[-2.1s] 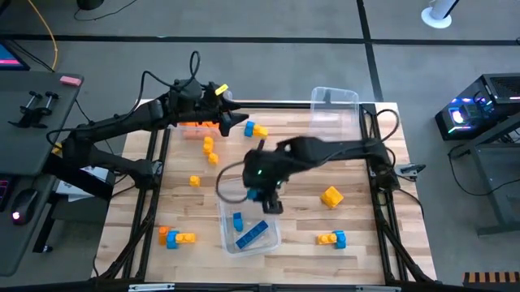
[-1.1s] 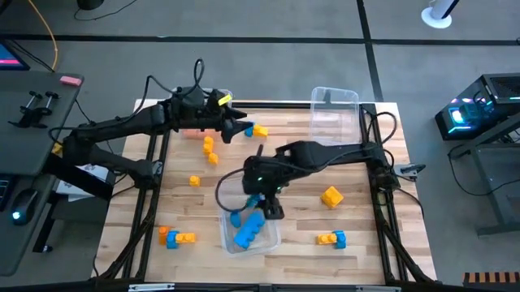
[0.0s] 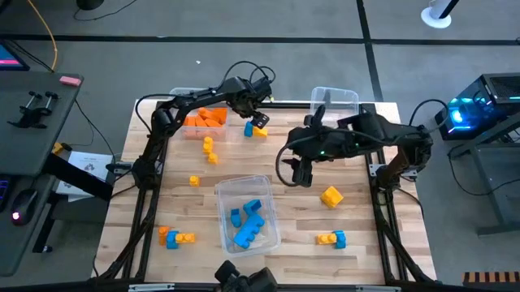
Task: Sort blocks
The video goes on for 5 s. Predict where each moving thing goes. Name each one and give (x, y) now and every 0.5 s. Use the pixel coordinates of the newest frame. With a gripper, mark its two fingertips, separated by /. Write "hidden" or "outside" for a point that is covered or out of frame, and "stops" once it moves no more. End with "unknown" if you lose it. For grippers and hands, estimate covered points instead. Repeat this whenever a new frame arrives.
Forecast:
blue toy block: (249, 128) (249, 128) (249, 128) (249, 129) (249, 130) (249, 127) (247, 160) (245, 202) (240, 218) (238, 222) (238, 223)
robot's left gripper: (245, 115)/(255, 122) (249, 121)/(254, 126) (252, 115)/(256, 122) (248, 119)/(251, 126) (247, 124)/(250, 131) (247, 124)/(248, 126) (250, 121)/(251, 124) (244, 199)/(244, 203) (240, 200)/(242, 213) (229, 233)/(229, 249) (237, 238)/(234, 253)
robot's right gripper: (283, 161)/(287, 147) (283, 164)/(286, 150) (283, 164)/(286, 150) (281, 164)/(285, 150) (281, 163)/(285, 150) (280, 163)/(284, 150) (285, 157)/(288, 143) (294, 154)/(296, 139) (285, 191)/(289, 177) (333, 264)/(343, 255) (343, 246)/(352, 238)

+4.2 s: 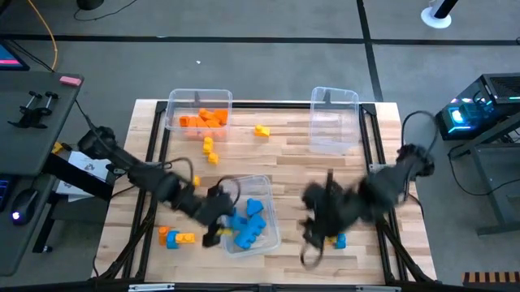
blue toy block: (340, 239) (340, 239) (340, 238) (340, 238) (340, 238) (336, 230) (337, 228) (329, 232) (320, 236) (301, 235) (287, 235)
yellow two-stud block: (327, 238) (327, 238) (327, 238) (327, 238) (327, 238) (292, 230) (292, 230) (292, 230) (292, 230) (292, 230) hidden
robot's left gripper: (234, 216)/(233, 230) (232, 236)/(232, 252) (235, 243)/(232, 259) (237, 237)/(234, 252) (237, 237)/(234, 252) (217, 211)/(212, 227) (221, 216)/(218, 232) (220, 221)/(216, 237) (204, 239)/(206, 253) (203, 225)/(211, 235) (210, 202)/(218, 212)
robot's right gripper: (300, 223)/(306, 210) (342, 257)/(353, 249) (339, 244)/(346, 236) (338, 244)/(345, 236) (341, 241)/(345, 238) (345, 227)/(346, 226) (335, 234)/(345, 228) (329, 236)/(341, 231) (331, 235)/(337, 233) (296, 232)/(300, 229) (281, 242)/(285, 239)

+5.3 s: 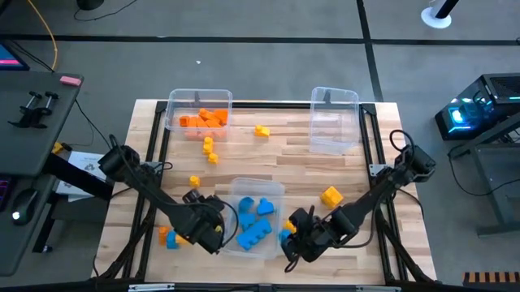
blue toy block: (286, 238) (293, 231) (277, 217) (260, 221) (253, 220) stops
blue toy block: (172, 239) (172, 239) (172, 239) (172, 239) (172, 239) hidden hidden hidden (187, 236) (213, 236) (240, 236)
yellow two-stud block: (185, 238) hidden (186, 238) (186, 238) (186, 238) (186, 238) (187, 237) (190, 237) (201, 238) stops
robot's left gripper: (209, 203)/(217, 213) (196, 202)/(205, 212) (182, 198)/(192, 207) (175, 233)/(180, 244) (154, 232)/(167, 238) (164, 236)/(176, 242) (163, 234)/(174, 240) (171, 241)/(175, 243) (181, 233)/(183, 235) (240, 218)/(241, 220) (243, 218)/(244, 226)
robot's right gripper: (284, 243)/(288, 239) (292, 237)/(297, 232) (287, 212)/(291, 208) (256, 216)/(262, 207) (251, 214)/(260, 201) (252, 217)/(260, 204) (252, 218)/(260, 205) (252, 217)/(260, 204) (257, 223)/(263, 207) (269, 226)/(273, 209) (270, 228)/(274, 211)

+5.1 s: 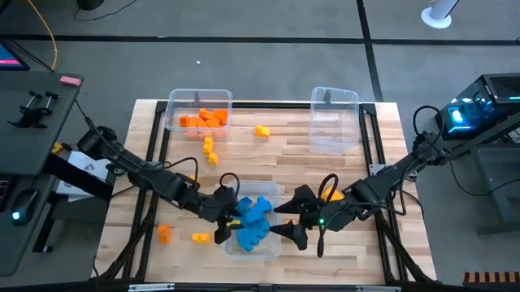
yellow toy block: (262, 131) (262, 131) (262, 131) (262, 131) (262, 131) (263, 131) (265, 119) (286, 107) (331, 121) (335, 133) (333, 135)
robot's left gripper: (243, 217)/(244, 227) (235, 169)/(230, 183) (202, 111)/(207, 122) (198, 94)/(205, 100) (202, 95)/(209, 103) (204, 100)/(210, 108) (204, 101)/(210, 109) (205, 98)/(210, 107) (215, 102)/(219, 111) (212, 94)/(217, 102) (208, 145)/(212, 152)
robot's right gripper: (270, 228)/(275, 211) (264, 196)/(268, 180) (255, 132)/(265, 125) (262, 133)/(268, 124) (257, 134)/(264, 123) (257, 136)/(266, 126) (261, 132)/(264, 128) (283, 105)/(287, 100) (331, 117)/(338, 114) (332, 121)/(347, 117) (311, 92)/(325, 88)

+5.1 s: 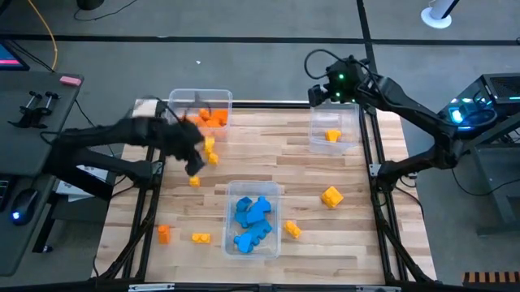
small yellow block: (194, 181) (194, 181) (194, 181) (194, 181) hidden (236, 134) (301, 123) (322, 131) (320, 122) stops
robot's left gripper: (200, 155)/(205, 163) (191, 171)/(191, 182) (195, 175)/(194, 185) (194, 177)/(193, 186) (195, 181)/(194, 186) (236, 134)/(237, 139) (307, 123)/(308, 128) (330, 116)/(332, 126) (276, 102)/(279, 112) (226, 105)/(228, 113) (205, 124)/(204, 133)
robot's right gripper: (309, 91)/(322, 87) (308, 91)/(321, 87) (308, 92)/(321, 87) (308, 92)/(321, 87) (308, 92)/(321, 87) (308, 86)/(320, 81) (307, 73)/(319, 69) (306, 66)/(318, 61) (320, 75)/(331, 69) (305, 159)/(310, 148) (299, 225)/(311, 215)

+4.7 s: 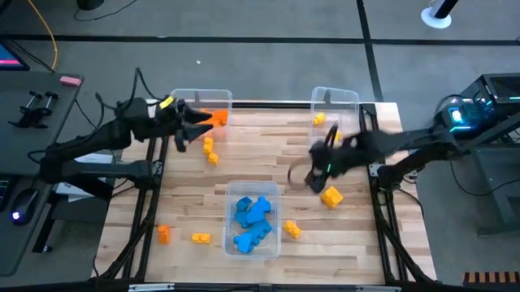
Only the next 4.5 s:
yellow two-stud block: (292, 230) hidden hidden hidden hidden hidden hidden (330, 126) stops
robot's left gripper: (214, 116)/(214, 125) (204, 123)/(202, 132) (202, 119)/(199, 127) stops
robot's right gripper: (307, 181)/(318, 171) (290, 240)/(301, 229) (292, 238)/(300, 224) (297, 236)/(301, 230) (328, 217)/(333, 211) (336, 135)/(344, 134) (326, 131)/(342, 130) (326, 176)/(343, 170) (324, 192)/(340, 198) (322, 195)/(338, 200)

